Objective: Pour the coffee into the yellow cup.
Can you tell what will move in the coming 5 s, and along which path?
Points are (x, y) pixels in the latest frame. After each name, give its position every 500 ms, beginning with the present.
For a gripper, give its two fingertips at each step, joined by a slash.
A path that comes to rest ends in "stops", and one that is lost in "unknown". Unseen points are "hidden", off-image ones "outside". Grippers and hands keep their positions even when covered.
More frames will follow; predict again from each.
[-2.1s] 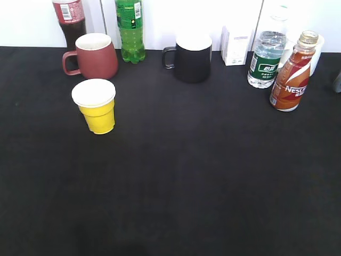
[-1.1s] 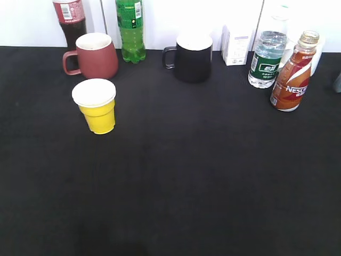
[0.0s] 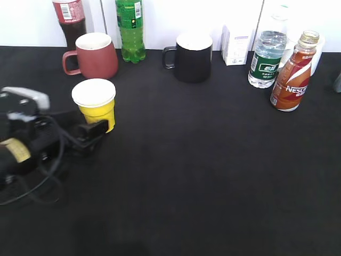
yellow paper cup: (96, 106) (94, 103) (125, 93) (172, 83) (172, 83) (172, 82) (173, 81) (174, 82) (196, 88) (234, 99) (240, 104)
Nescafe coffee bottle: (294, 74) (294, 74) (294, 74) (294, 74) (294, 74) (295, 73) (296, 73) (299, 65) (302, 36) (296, 32) (292, 43)
robot's left gripper: (79, 116)/(105, 124) (96, 110)/(114, 115) (139, 89)/(151, 99) (178, 92)/(187, 106) (178, 92)/(187, 105) (178, 91)/(187, 105) (179, 90)/(188, 104) (179, 90)/(188, 104) (203, 94)/(212, 110) (234, 102)/(245, 120) (241, 112)/(252, 132)
robot's right gripper: outside outside outside outside outside (293, 95)/(326, 91) (276, 84)/(305, 81) (276, 88)/(299, 86) (280, 58)/(306, 43) (279, 55)/(298, 22) (283, 56)/(294, 21)

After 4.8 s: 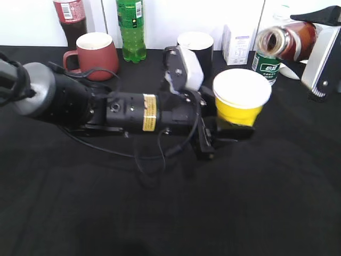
yellow paper cup: (239, 103) (241, 105) (241, 105) (241, 105) (241, 106) (226, 98) (160, 66) (122, 67) (115, 80) stops
Nescafe coffee bottle: (291, 42) (292, 45) (294, 45) (295, 44) (295, 43) (293, 40) (300, 29) (300, 29) (300, 29) (303, 28) (318, 23)
robot's left gripper: (239, 110)/(250, 130) (241, 112)/(252, 132) (241, 113)/(252, 132) (241, 113)/(252, 133) (241, 113)/(251, 133) (238, 111)/(249, 131) (153, 70)/(164, 81) (123, 72)/(134, 82) (119, 88)/(131, 96) (114, 91)/(132, 102) (74, 89)/(97, 100)
robot's right gripper: (282, 56)/(295, 21) (284, 56)/(293, 21) (288, 52)/(295, 17) (291, 49)/(297, 14) (292, 49)/(297, 14) (275, 58)/(294, 26) (273, 52)/(297, 31) (273, 52)/(297, 31) (273, 52)/(297, 31) (274, 49)/(299, 29) (296, 34)/(324, 27)

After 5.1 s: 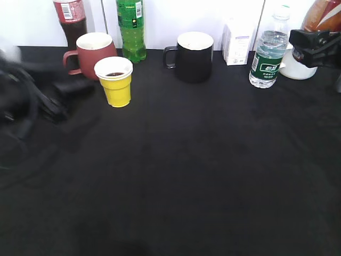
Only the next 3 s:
Nescafe coffee bottle: (320, 22) (292, 72) (290, 73) (290, 74) stops
robot's left gripper: (67, 73)/(90, 86) (53, 37)/(78, 55) (50, 33)/(75, 50) (30, 97)/(53, 93) (13, 127)/(43, 129) outside outside
robot's right gripper: (296, 37)/(324, 32) (270, 93)/(294, 88) (275, 111)/(306, 105) (339, 99)/outside outside outside outside

